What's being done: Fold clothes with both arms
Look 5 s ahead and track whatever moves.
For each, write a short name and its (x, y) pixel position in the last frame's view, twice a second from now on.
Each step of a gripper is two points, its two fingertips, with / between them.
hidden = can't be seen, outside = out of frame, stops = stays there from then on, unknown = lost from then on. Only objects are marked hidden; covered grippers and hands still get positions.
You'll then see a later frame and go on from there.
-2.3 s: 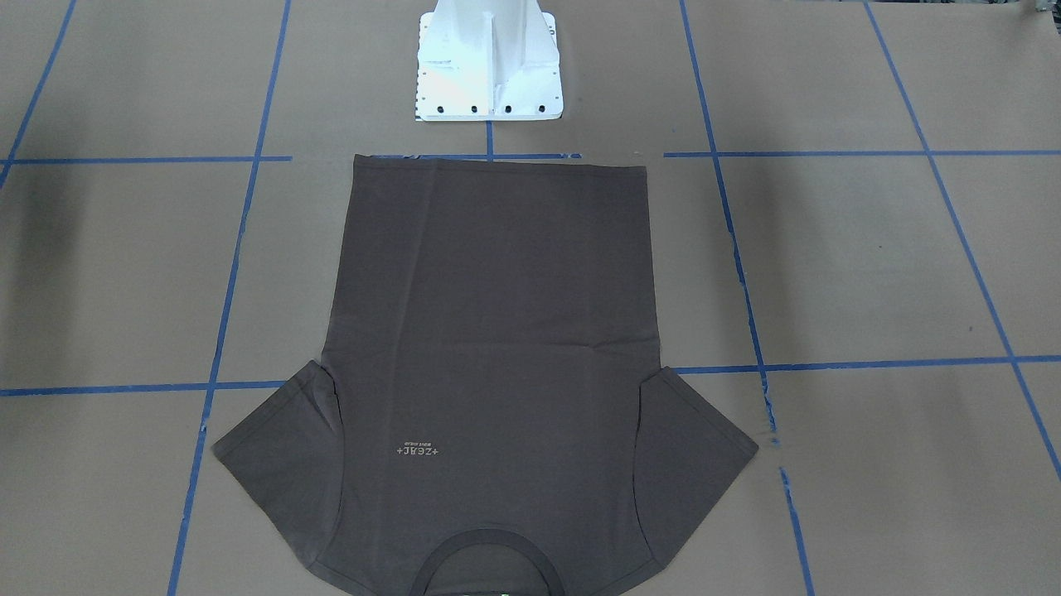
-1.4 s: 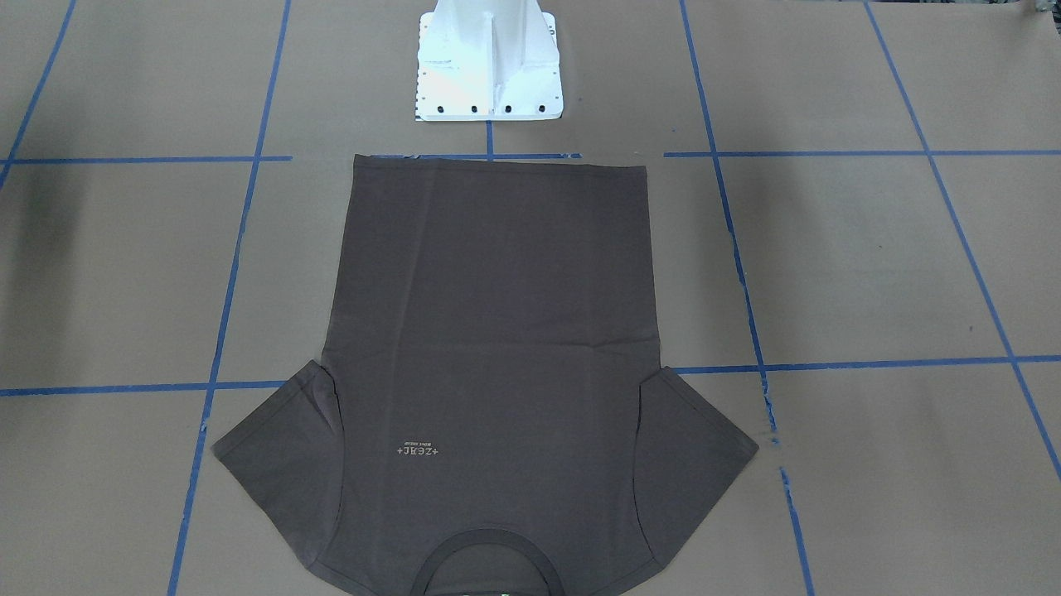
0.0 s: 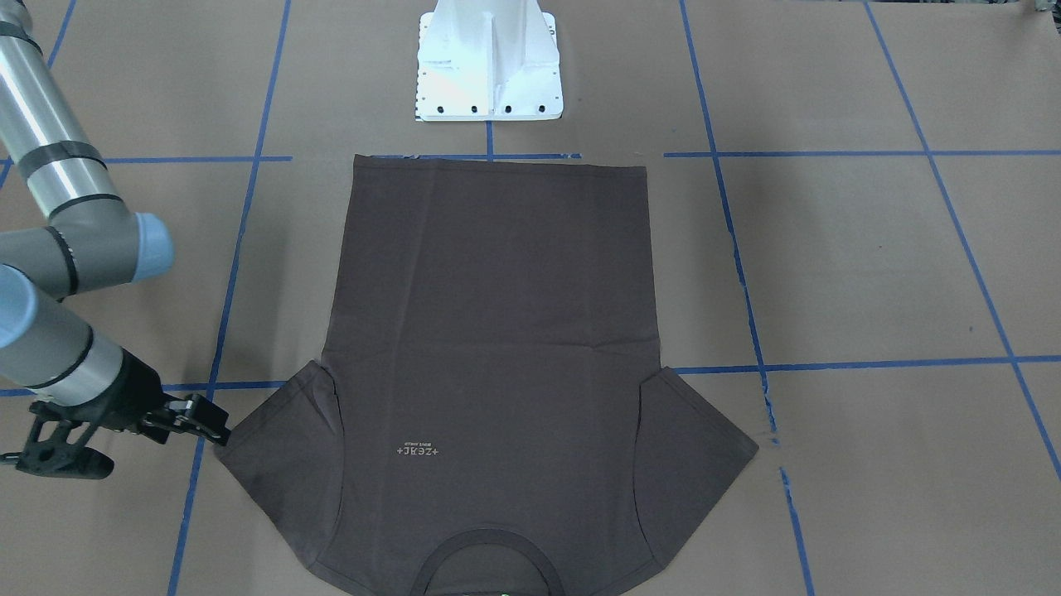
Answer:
robot's left gripper: outside outside outside outside outside outside outside outside (1041, 258)/(984, 233) (864, 313)/(810, 301) (805, 380)/(749, 379)
robot's right gripper: (224, 438)/(169, 437) (245, 454)/(204, 447) (245, 456)/(207, 449) (243, 455)/(207, 448) (227, 452)/(223, 451) (258, 451)/(257, 451) (362, 451)/(361, 451) (386, 463)/(380, 461) (401, 450)/(358, 439) (332, 350)/(281, 343) (304, 318)/(254, 313)

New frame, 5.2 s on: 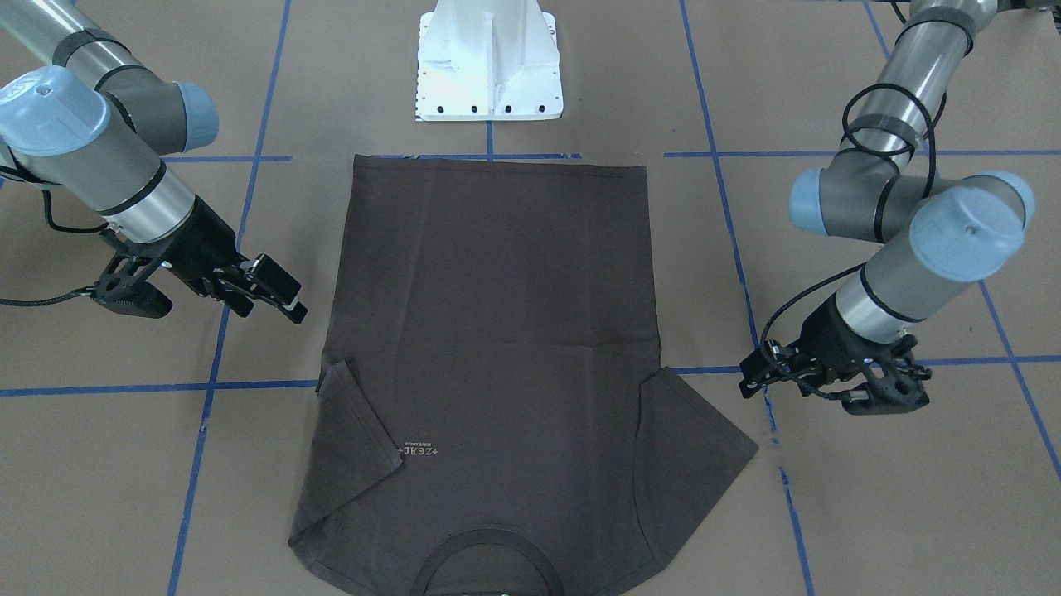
robot's left gripper: (795, 400)/(741, 401) (782, 437)/(731, 441) (783, 454)/(734, 459) (779, 459)/(733, 464) (771, 458)/(733, 463) (756, 459)/(741, 461) (725, 450)/(724, 450) (663, 442)/(662, 443) (631, 463)/(630, 463) (609, 453)/(607, 453) (614, 421)/(575, 426)

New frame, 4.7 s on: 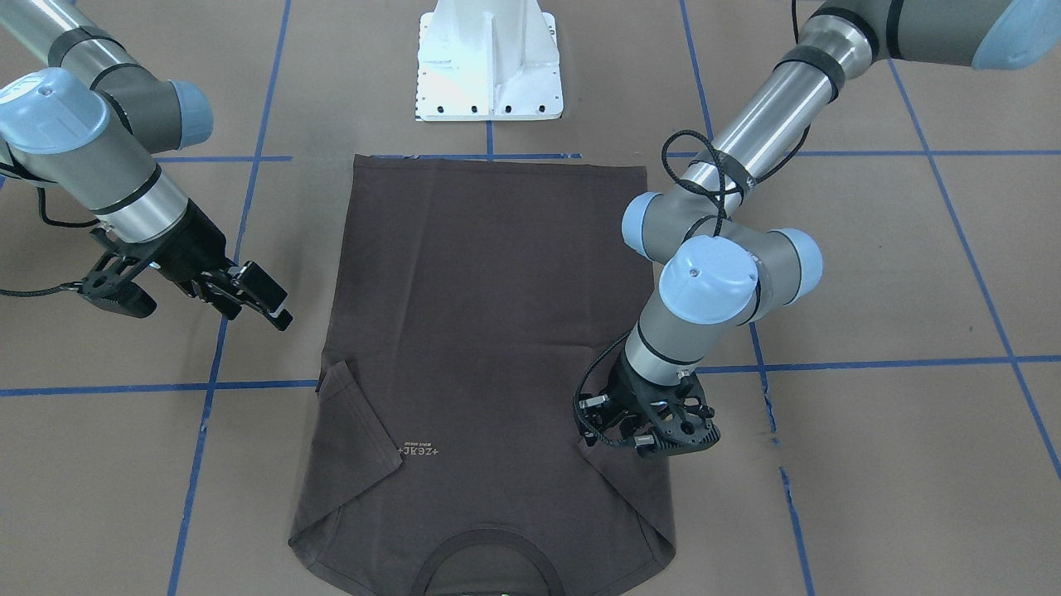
robot's left gripper: (614, 440)/(594, 443) (604, 391)/(566, 394) (598, 338)/(561, 339) (595, 332)/(559, 333) (593, 328)/(556, 329) (593, 328)/(556, 328) (599, 328)/(562, 329) (601, 317)/(564, 318) (616, 235)/(588, 237) (645, 191)/(619, 196) (646, 173)/(622, 181)
robot's right gripper: (285, 325)/(238, 316) (321, 293)/(273, 287) (388, 208)/(346, 194) (395, 177)/(361, 160) (383, 170)/(351, 152) (377, 169)/(347, 151) (368, 170)/(351, 160) (362, 162)/(361, 162) stops

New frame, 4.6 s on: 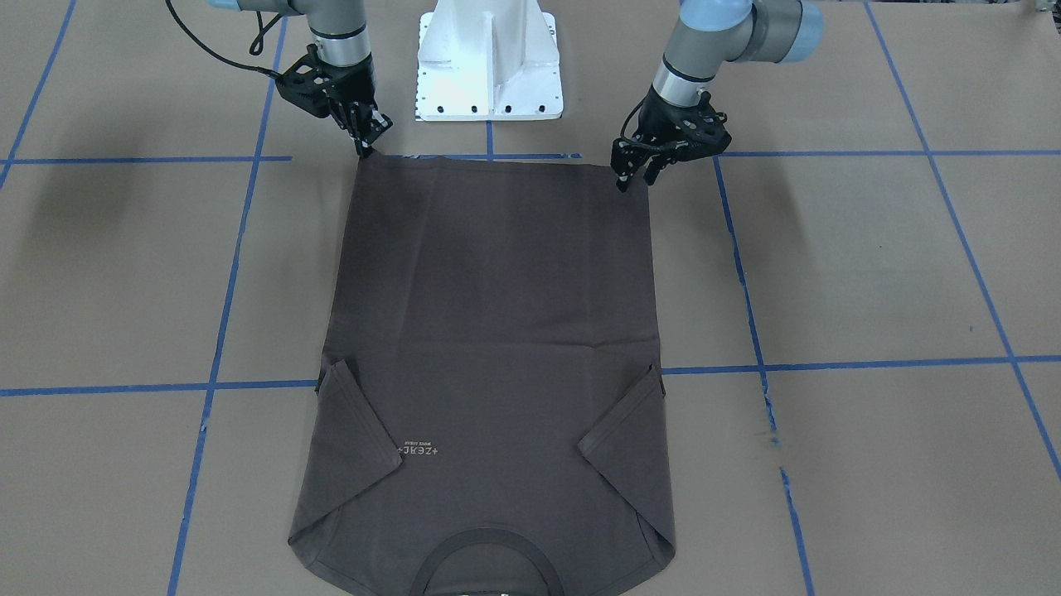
dark brown T-shirt: (491, 394) (491, 394) (491, 394) (491, 394) (491, 394) (491, 394) (491, 394) (491, 394) (491, 394) (490, 391) (487, 367)
robot's left gripper: (645, 186)/(620, 192) (646, 171)/(622, 179) (647, 169)/(625, 177) (639, 172)/(635, 174) (647, 168)/(646, 168) (649, 160)/(628, 168) (640, 162)/(620, 169) (643, 166)/(622, 173) (645, 168)/(626, 175) (636, 172)/(634, 173) (630, 165)/(629, 165)

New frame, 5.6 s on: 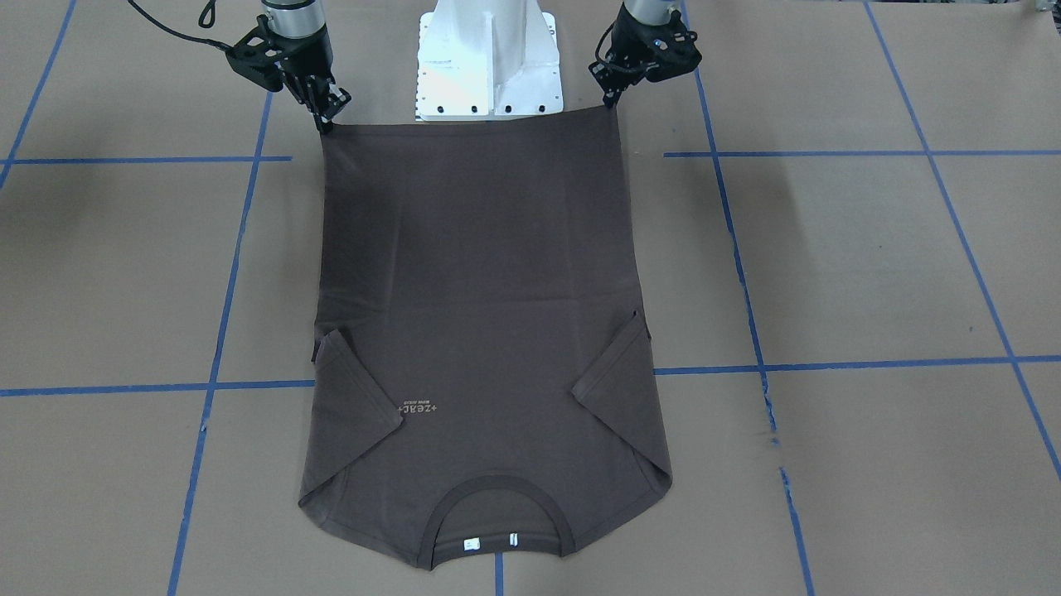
dark brown T-shirt: (482, 339) (485, 324) (488, 345) (492, 372) (494, 394) (493, 400) stops
robot's left gripper: (607, 108)/(607, 108) (599, 87)/(598, 87) (612, 167)/(612, 167) (650, 282)/(649, 282) (678, 349)/(677, 349) (670, 391)/(669, 392) (676, 412)/(675, 413) (683, 422)/(682, 422) (684, 418)/(666, 424) (664, 400)/(638, 406) (657, 395)/(631, 400)
robot's right gripper: (326, 132)/(325, 131) (325, 119)/(325, 119) (344, 187)/(343, 186) (321, 316)/(320, 315) (306, 383)/(305, 382) (305, 441)/(304, 441) (311, 469)/(310, 468) (317, 475)/(315, 474) (340, 472)/(314, 454) (329, 384)/(303, 366) (329, 340)/(305, 320)

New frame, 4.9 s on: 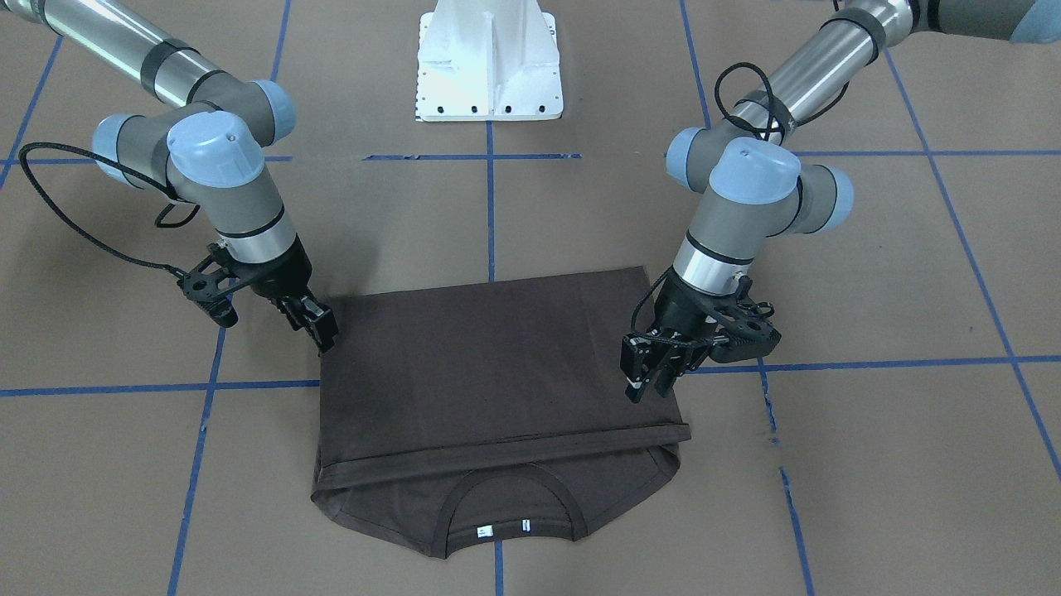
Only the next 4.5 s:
dark brown T-shirt: (494, 407) (494, 407) (494, 407) (494, 407) (494, 407) (469, 359) (433, 291) (425, 267) stops
robot's left gripper: (659, 396)/(632, 401) (657, 394)/(631, 399) (659, 393)/(633, 399) (659, 393)/(633, 399) (659, 393)/(633, 400) (655, 384)/(629, 389) (631, 331)/(606, 333) (617, 274)/(591, 276) (616, 236)/(592, 241) (610, 241)/(584, 249)
robot's right gripper: (327, 348)/(302, 328) (335, 330)/(312, 308) (341, 321)/(317, 300) (336, 316)/(315, 298) (328, 306)/(327, 305) (326, 251)/(326, 250) (359, 123)/(358, 123) (377, 84)/(366, 81) (379, 108)/(340, 93) (371, 126)/(333, 109)

